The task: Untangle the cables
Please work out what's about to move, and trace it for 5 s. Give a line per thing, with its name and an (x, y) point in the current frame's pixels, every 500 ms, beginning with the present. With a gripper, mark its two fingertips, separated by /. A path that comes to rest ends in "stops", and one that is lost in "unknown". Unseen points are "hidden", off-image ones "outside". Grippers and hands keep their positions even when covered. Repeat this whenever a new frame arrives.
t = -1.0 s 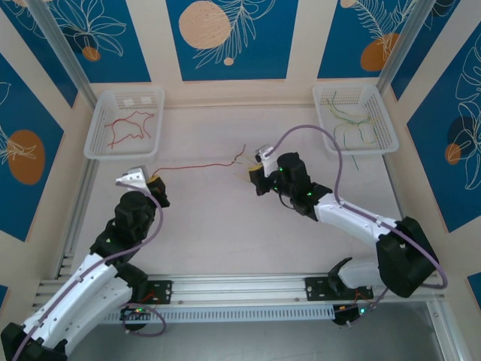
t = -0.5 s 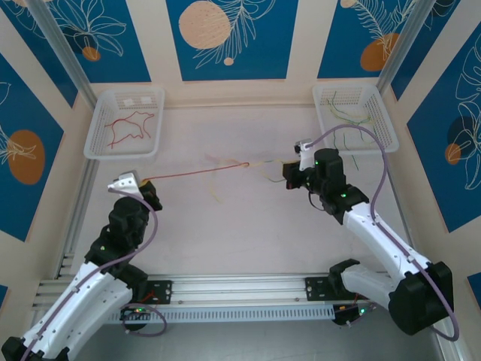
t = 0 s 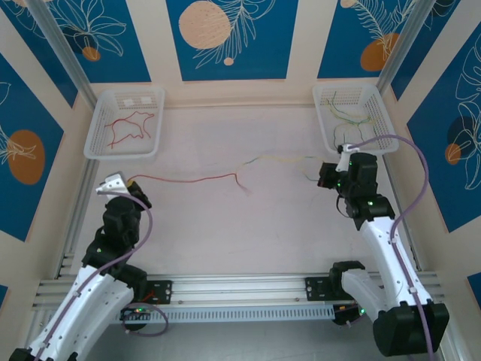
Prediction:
red cable: (193, 181) (167, 188) (176, 173) (151, 141) (137, 121) (140, 122) (144, 128) (143, 130) (140, 127) (137, 124) (136, 123)
yellow-green cable: (289, 162) (307, 155) (289, 162) (292, 163) (294, 164) (297, 166) (298, 167) (297, 168) (309, 147) (323, 120) (342, 105)
robot's left gripper: (130, 182)/(131, 182) (130, 181)/(131, 181) (145, 143)/(146, 143) (117, 87)/(118, 87) (94, 67)/(95, 67) (112, 86)/(112, 86) (129, 118)/(130, 117) (143, 136)/(143, 136) (125, 123)/(140, 120) (130, 124)/(152, 119) (192, 184)/(212, 190)
robot's right gripper: (324, 165)/(324, 165) (339, 164)/(339, 164) (312, 165)/(312, 165) (310, 165)/(310, 165) (312, 166)/(312, 166) (315, 168)/(315, 168) (316, 170)/(316, 170) (315, 171)/(315, 171) (316, 168)/(316, 168) (321, 133)/(321, 133) (368, 89)/(368, 89)

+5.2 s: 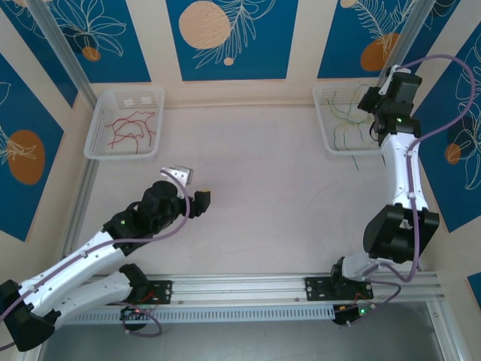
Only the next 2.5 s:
yellow-green cable: (351, 102) (348, 121) (350, 124) stops
robot's left gripper: (185, 185)/(206, 191) (176, 181)/(199, 185) (132, 185)/(163, 182) (117, 193)/(144, 186) (133, 180)/(159, 177) (139, 174)/(165, 173)
robot's right gripper: (373, 93)/(373, 93) (355, 112)/(362, 114) (347, 123)/(371, 132) (316, 188)/(342, 192) (303, 174)/(327, 173) (304, 167)/(328, 166)

